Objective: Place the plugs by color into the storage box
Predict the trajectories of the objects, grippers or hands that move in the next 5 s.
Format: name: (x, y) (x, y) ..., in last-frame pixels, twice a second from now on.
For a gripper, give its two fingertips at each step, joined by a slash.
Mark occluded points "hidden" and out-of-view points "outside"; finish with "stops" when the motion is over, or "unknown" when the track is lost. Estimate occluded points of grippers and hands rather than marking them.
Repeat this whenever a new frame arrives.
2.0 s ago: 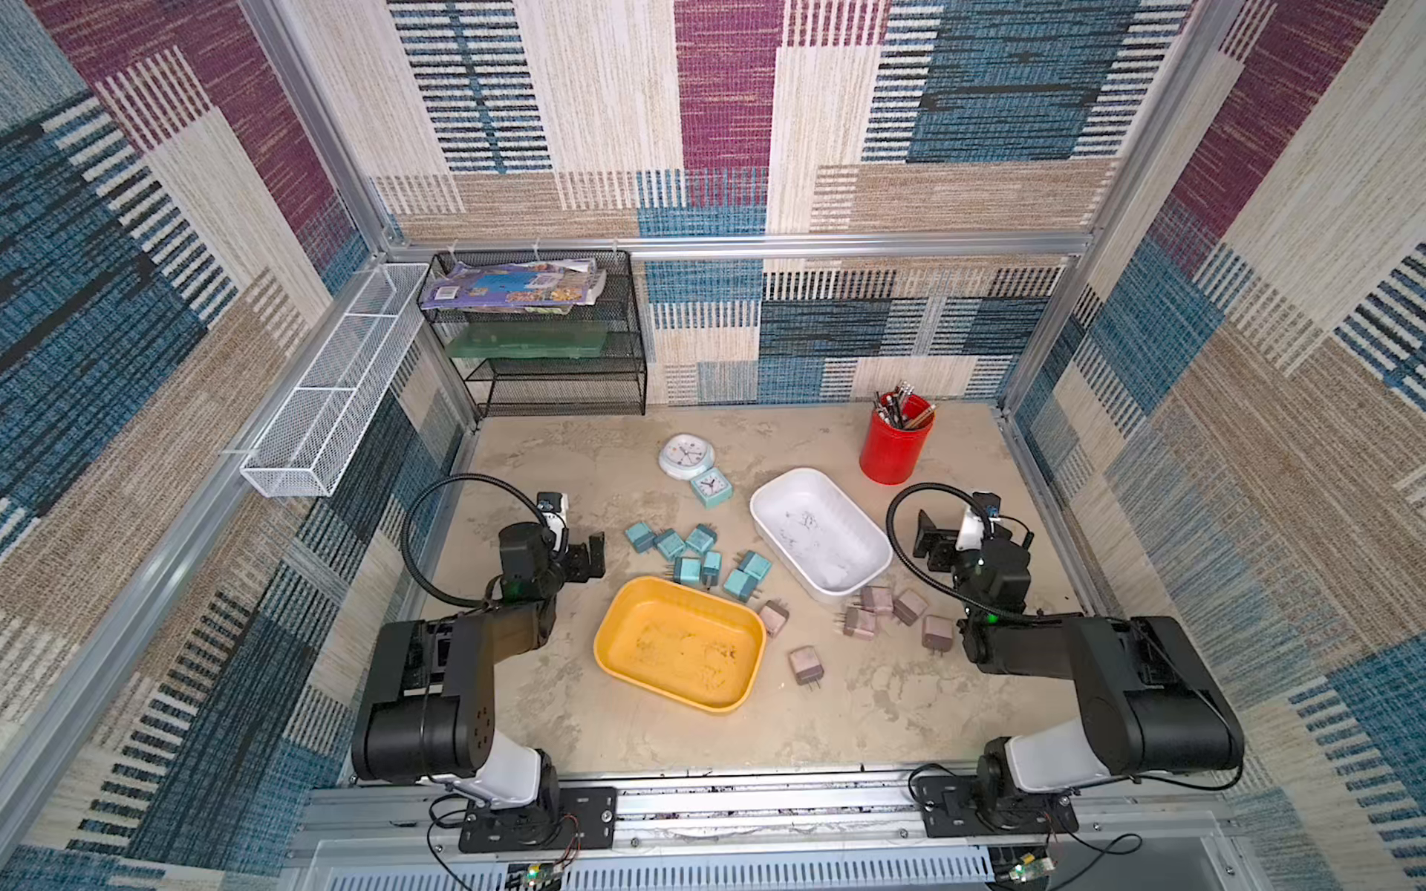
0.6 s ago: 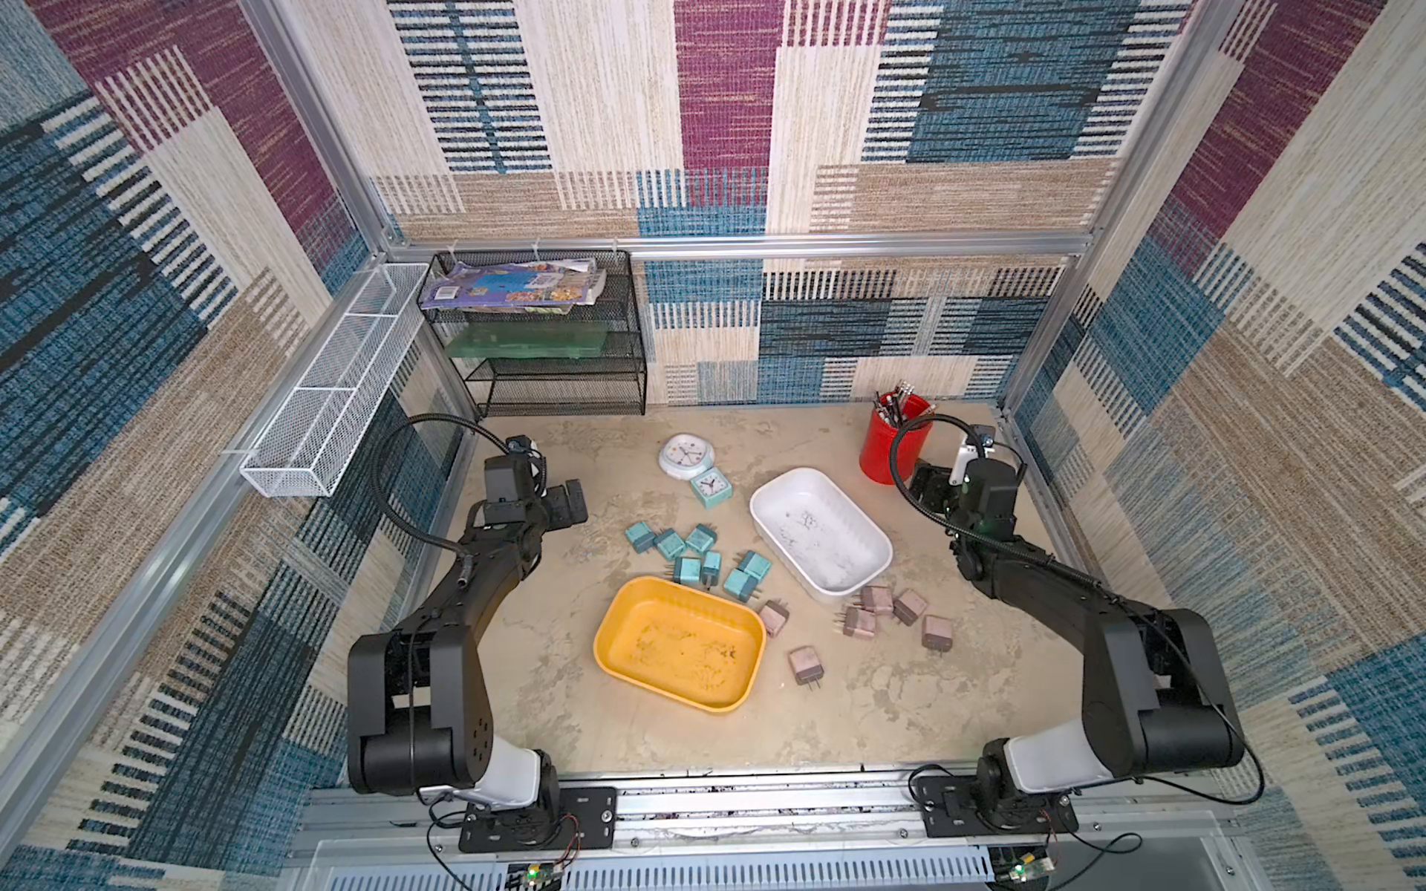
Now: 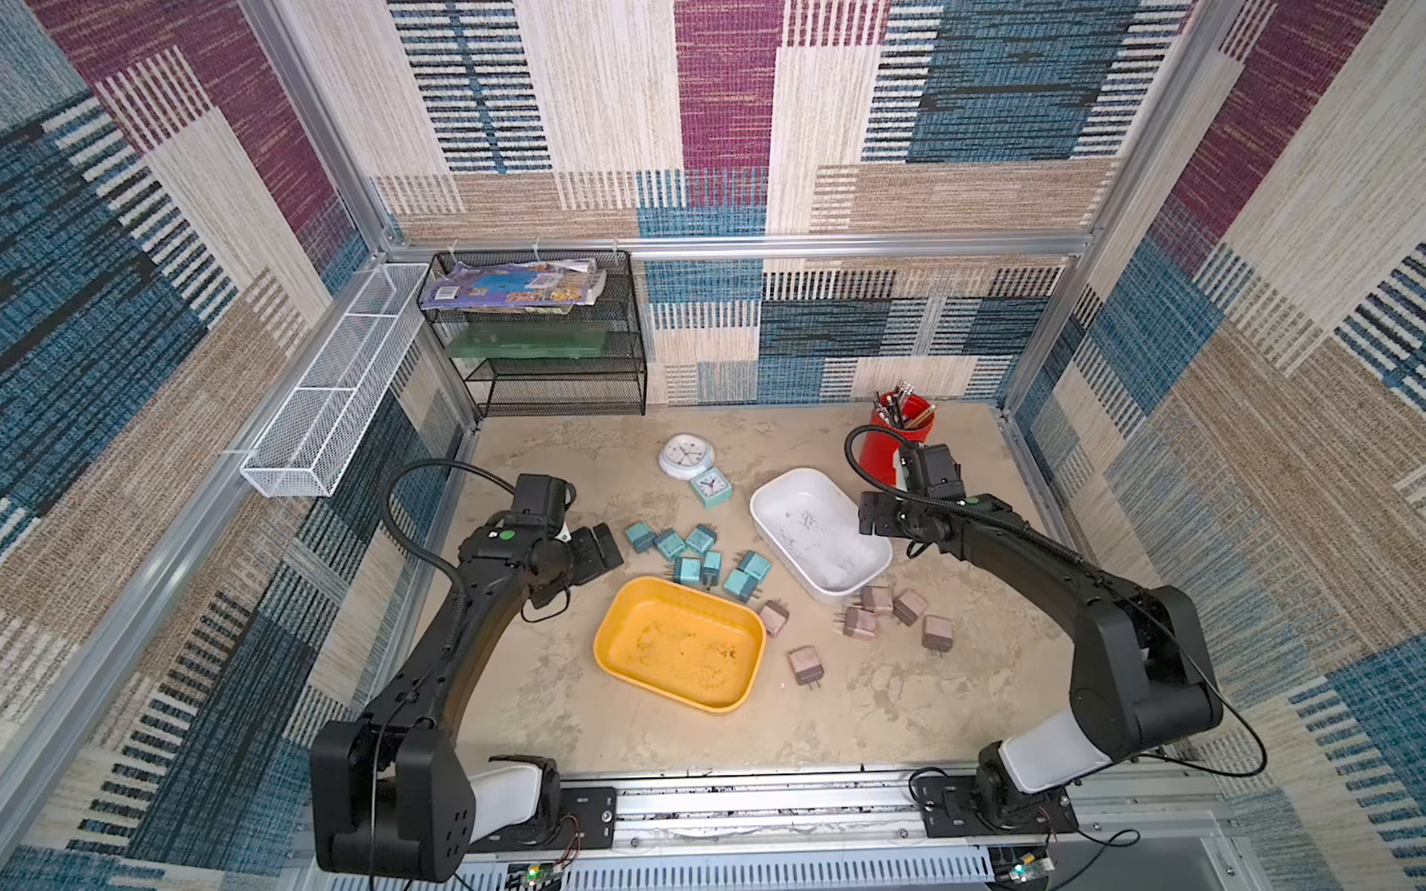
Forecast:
yellow storage box: (680, 644) (680, 644) (691, 625) (682, 630) (658, 639) (642, 633) stops
white storage box: (820, 532) (820, 532) (820, 532) (819, 535) (816, 537) (810, 539) (814, 534) (853, 496) stops
robot's left gripper: (565, 582)/(617, 554) (607, 669)/(659, 629) (626, 690)/(667, 660) (625, 645)/(635, 641) (578, 612)/(584, 611) (544, 591)/(584, 582) (566, 604)/(605, 591) (571, 601)/(618, 581) (572, 614)/(619, 591) (571, 625)/(618, 601) (572, 628)/(618, 604)
robot's right gripper: (860, 512)/(912, 516) (881, 551)/(933, 560) (854, 556)/(903, 565) (831, 547)/(879, 548) (769, 580)/(813, 566) (725, 597)/(773, 587) (780, 577)/(823, 575) (769, 546)/(826, 548) (729, 621)/(781, 638) (749, 611)/(782, 623) (737, 619)/(785, 625)

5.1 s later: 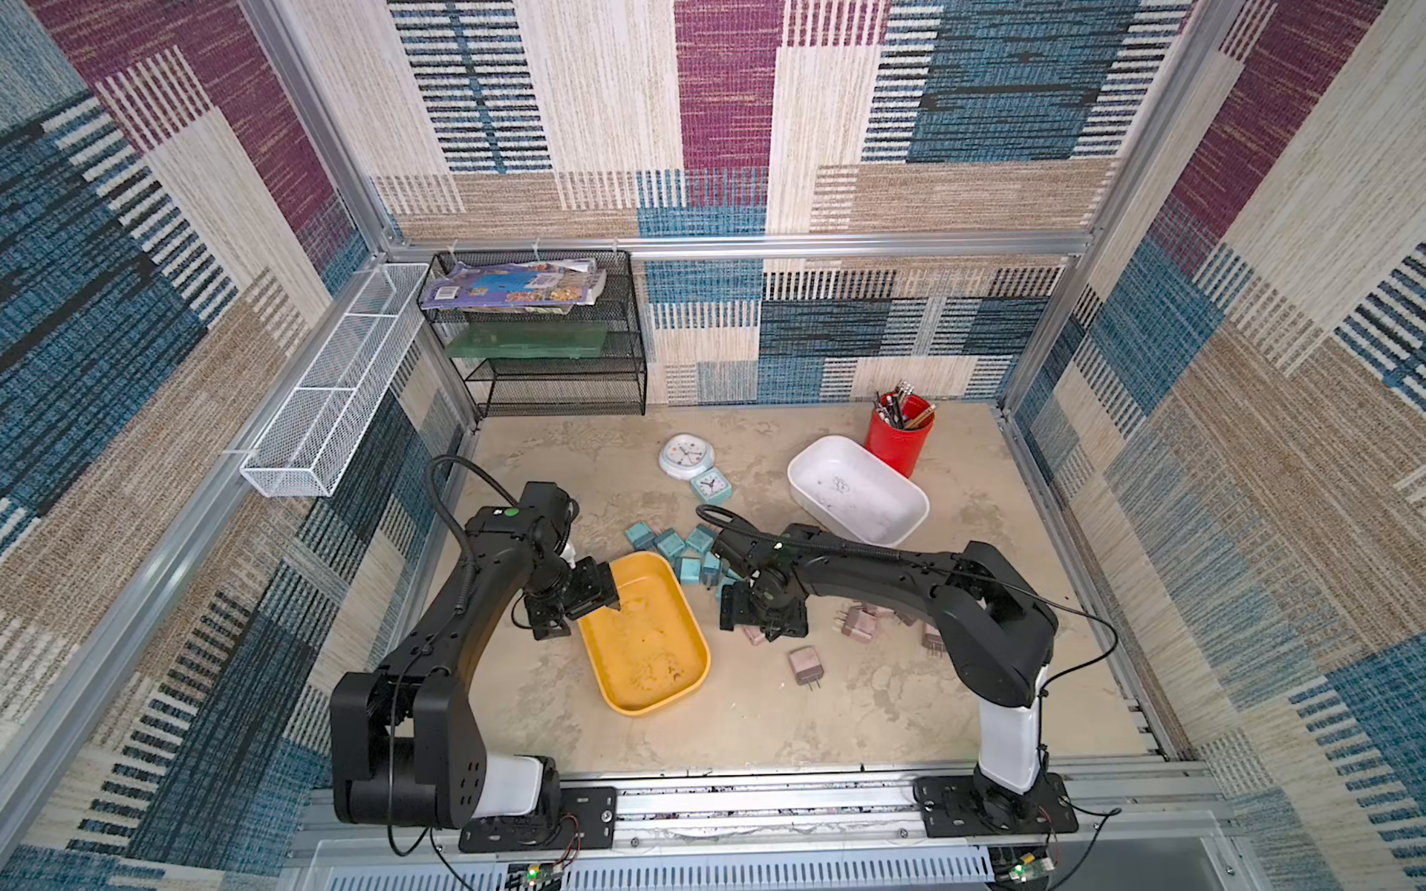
pink plug: (755, 628) (782, 620) (793, 617) (799, 617) (807, 614) (809, 613) (806, 613) (806, 613) (812, 613) (817, 579) (829, 522)
robot's left gripper: (571, 631)/(618, 607) (574, 634)/(620, 609) (576, 633)/(621, 607) (582, 644)/(626, 615) (587, 648)/(630, 618) (587, 646)/(630, 616) (587, 642)/(629, 613) (561, 595)/(601, 563) (565, 640)/(606, 607) stops
robot's right gripper: (730, 626)/(780, 631) (768, 624)/(823, 629) (762, 599)/(817, 602) (776, 616)/(827, 597) (790, 614)/(838, 593) (783, 609)/(829, 592) (790, 611)/(817, 604) (752, 590)/(788, 580) (790, 618)/(828, 605) (795, 611)/(817, 603) (831, 491)/(854, 489)

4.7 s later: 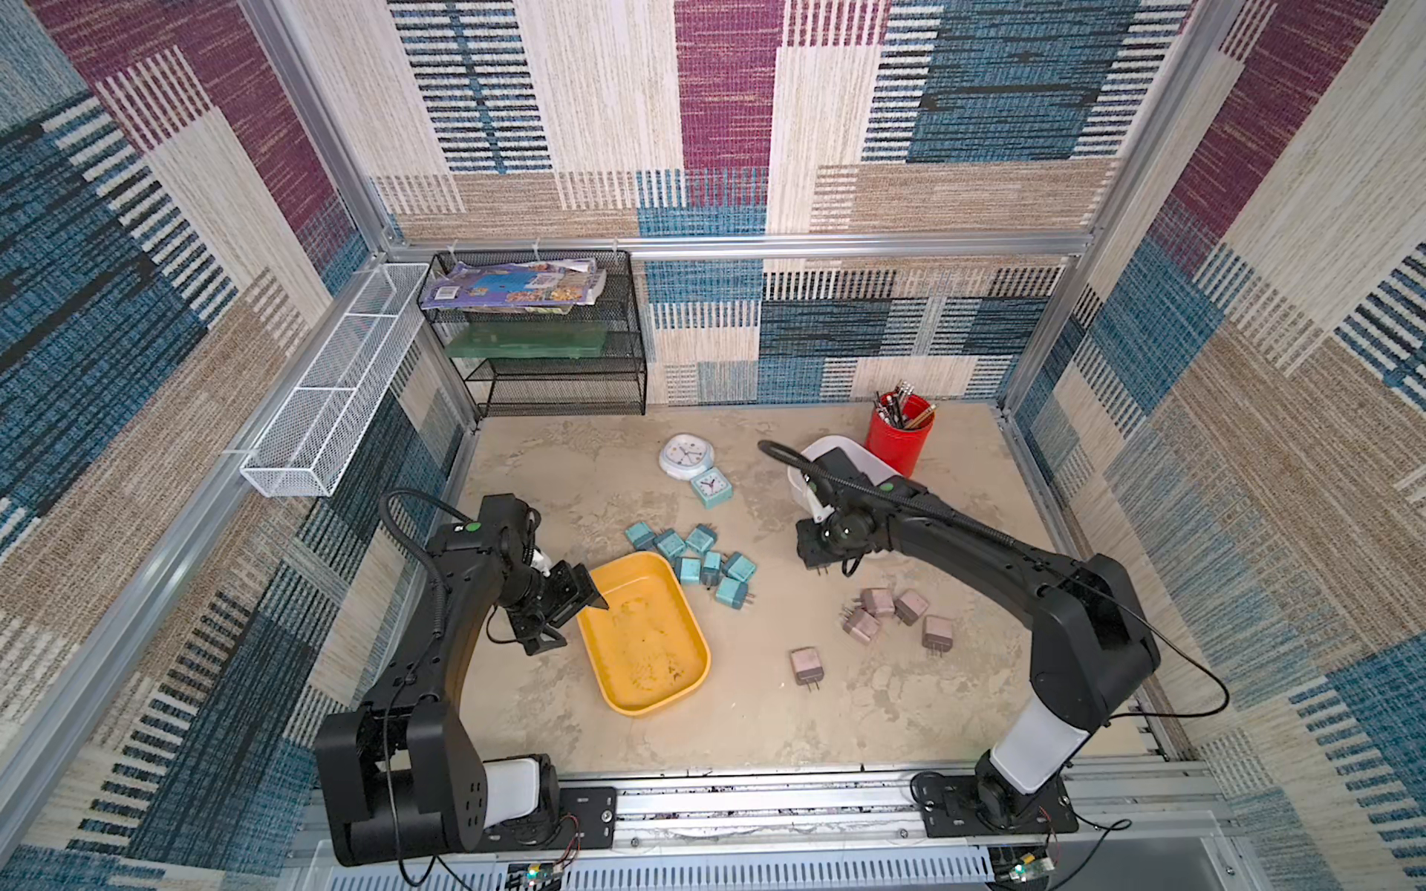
pink plug: (820, 555) (836, 500) (836, 487) (833, 488) (833, 488) (833, 488) (833, 488) (832, 489) stops
pink plug: (938, 633) (938, 633) (938, 633) (938, 633) (938, 633) (940, 634) (941, 577) (896, 503) (860, 480) (868, 478) (885, 488)
robot's right gripper: (802, 550)/(825, 547) (837, 485)/(859, 483) (812, 487)/(855, 484) (863, 530)/(918, 538) (921, 614)/(964, 639) (922, 628)/(960, 649) (933, 601)/(957, 613) (862, 479)/(883, 485) (846, 472)/(866, 475) (858, 472)/(879, 477) (888, 485)/(911, 492)

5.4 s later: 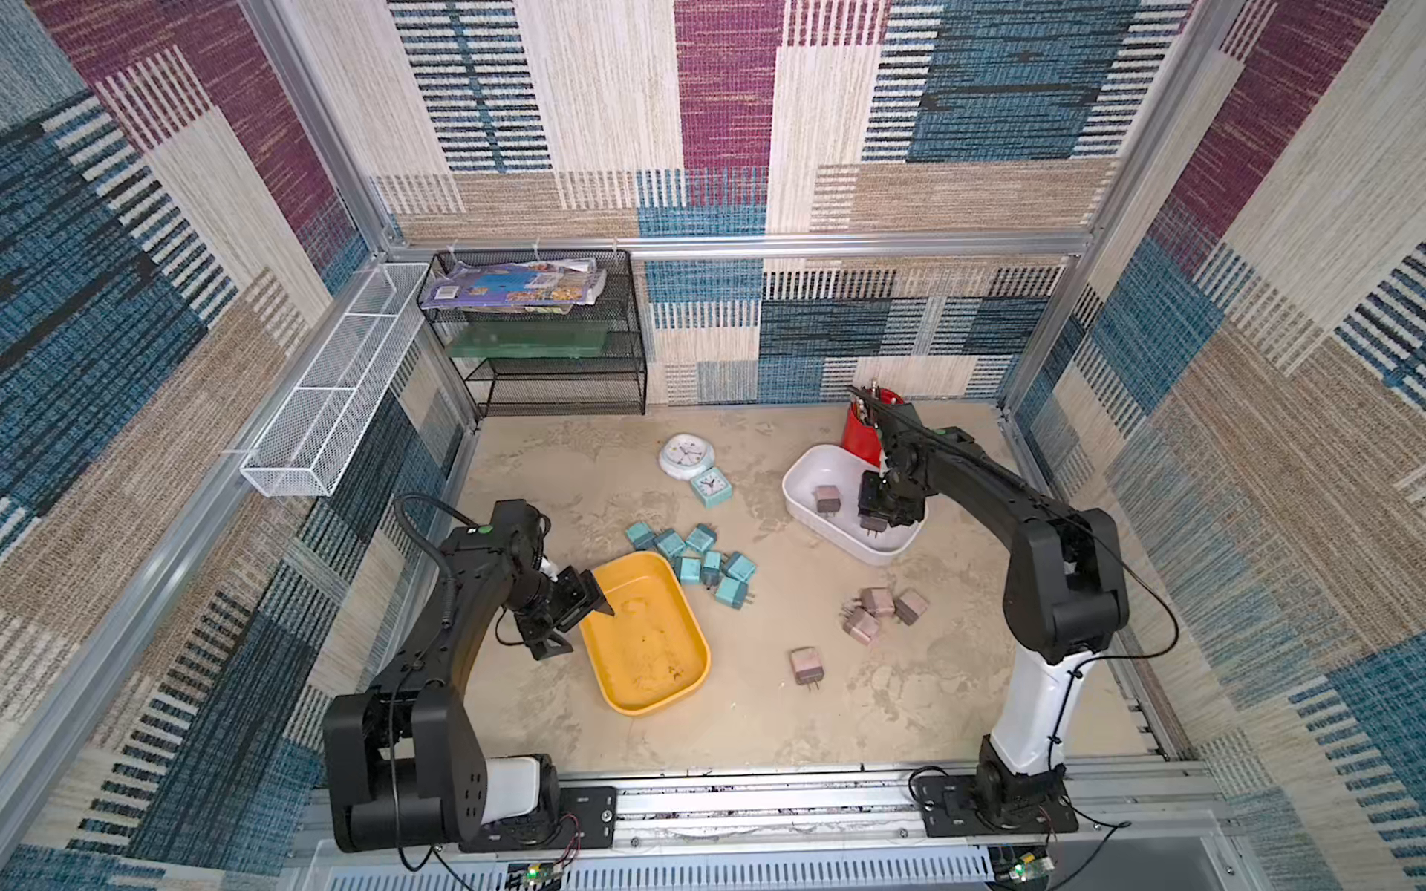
robot's right gripper: (863, 513)/(885, 519) (840, 507)/(883, 516) (907, 504)/(951, 526) (916, 531)/(957, 559) (893, 438)/(928, 459) (889, 446)/(926, 467) (886, 528)/(931, 550) (893, 609)/(939, 634) (903, 607)/(941, 635) (896, 591)/(936, 619) (915, 582)/(956, 613)

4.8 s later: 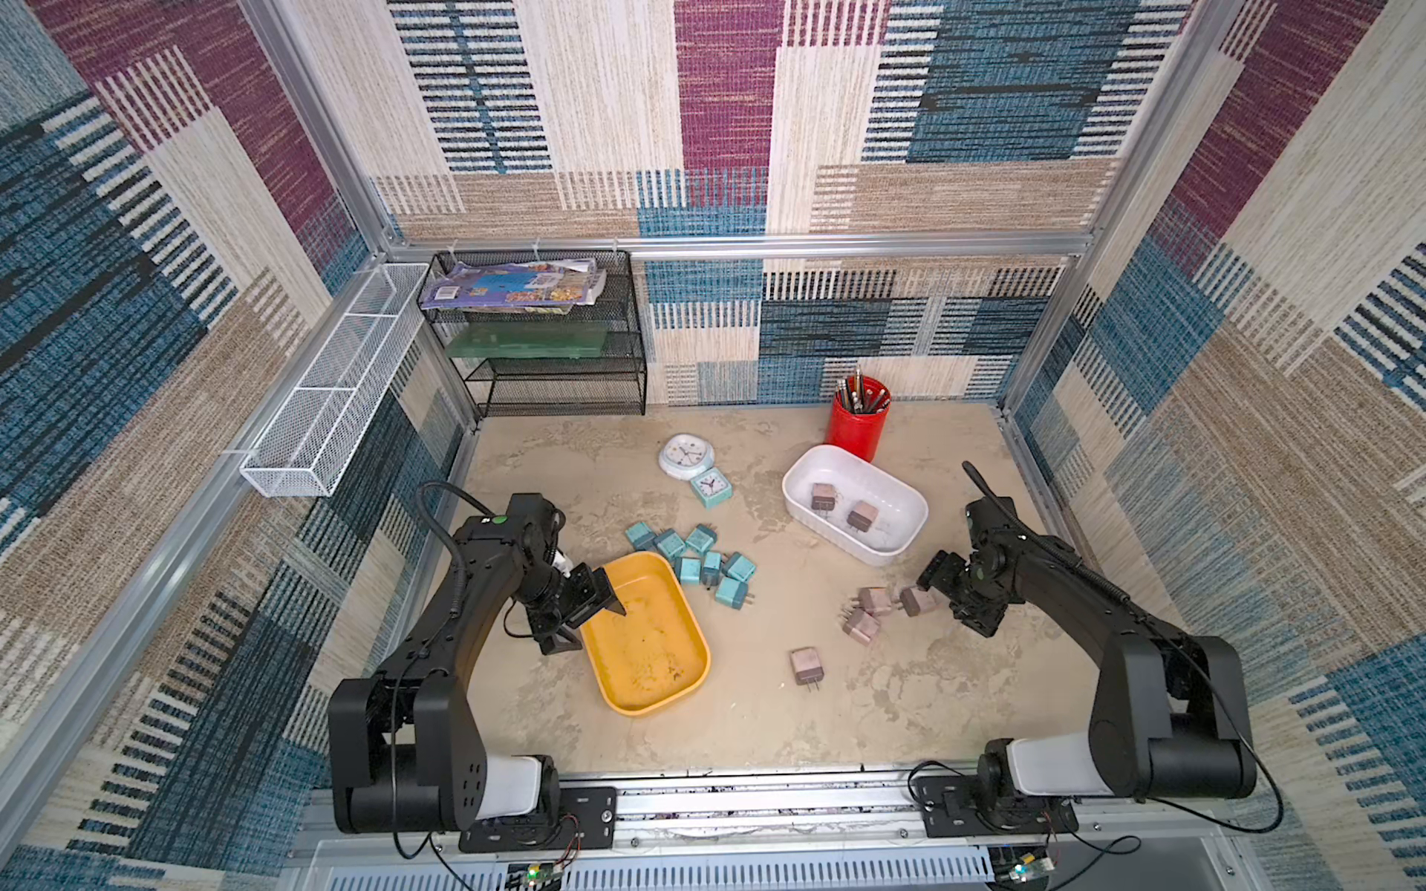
pink plug: (916, 599) (913, 599) (934, 606) (922, 614) (911, 621) (905, 628) (903, 634) (901, 640) (896, 651) stops
robot's right gripper: (920, 588)/(961, 620) (896, 582)/(938, 610) (921, 594)/(964, 620) (912, 584)/(959, 607) (889, 590)/(935, 605) (881, 594)/(929, 617) (885, 608)/(922, 640) (881, 607)/(907, 630) (876, 623)/(914, 647) (880, 642)/(924, 665) (872, 642)/(920, 658)

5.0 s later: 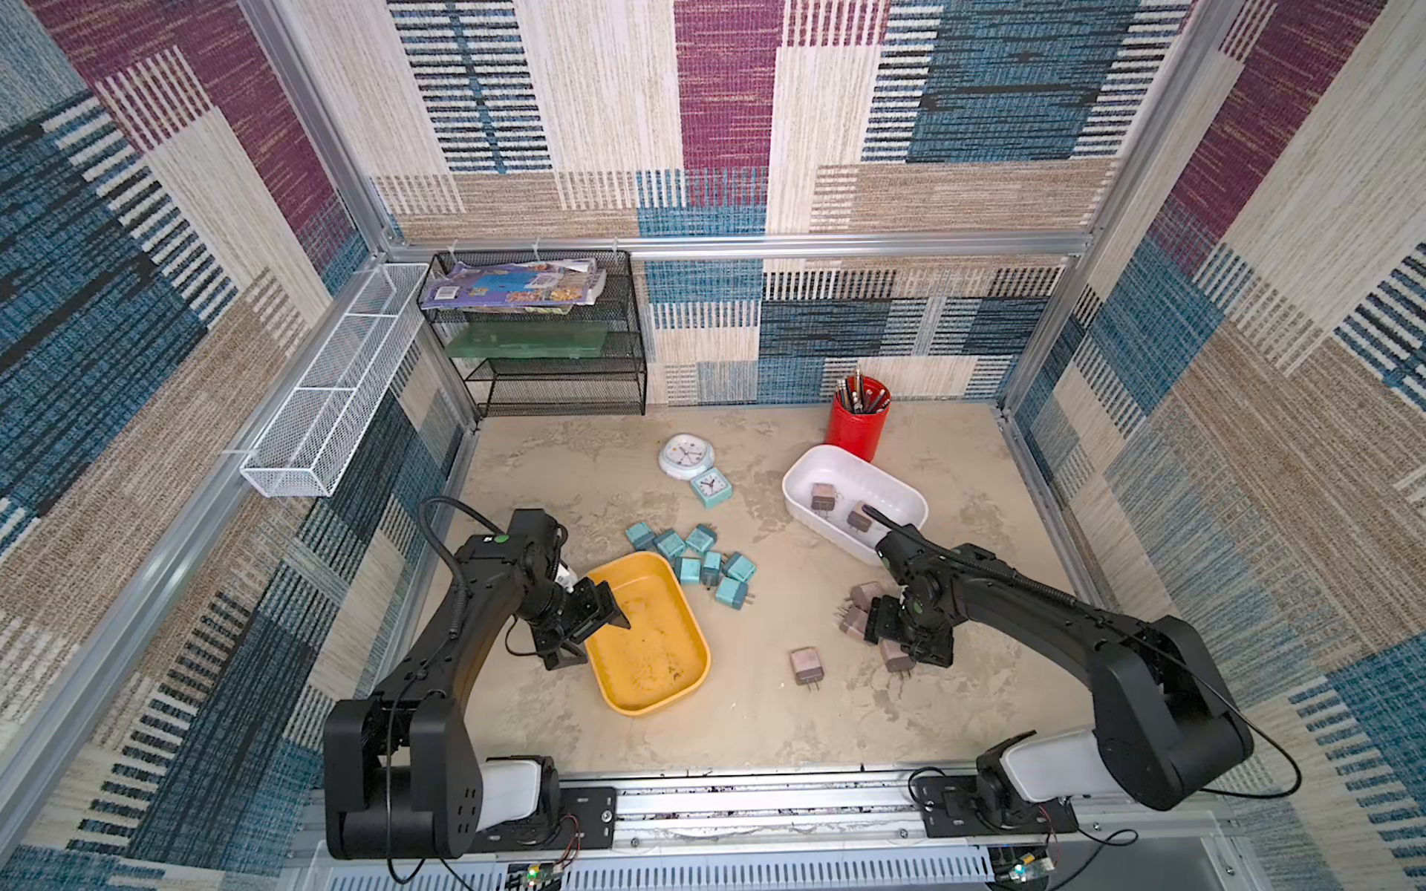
pink plug: (896, 655) (896, 653) (892, 642) (891, 591) (891, 520) (895, 526) (896, 528) (896, 528) (901, 522) stops
robot's right gripper: (872, 642)/(920, 658) (871, 646)/(916, 656) (882, 647)/(907, 654) (894, 570)/(918, 578) (884, 495)/(906, 499) (865, 511)/(910, 513) (848, 508)/(891, 508) (843, 510)/(884, 508) (841, 490)/(880, 490) stops

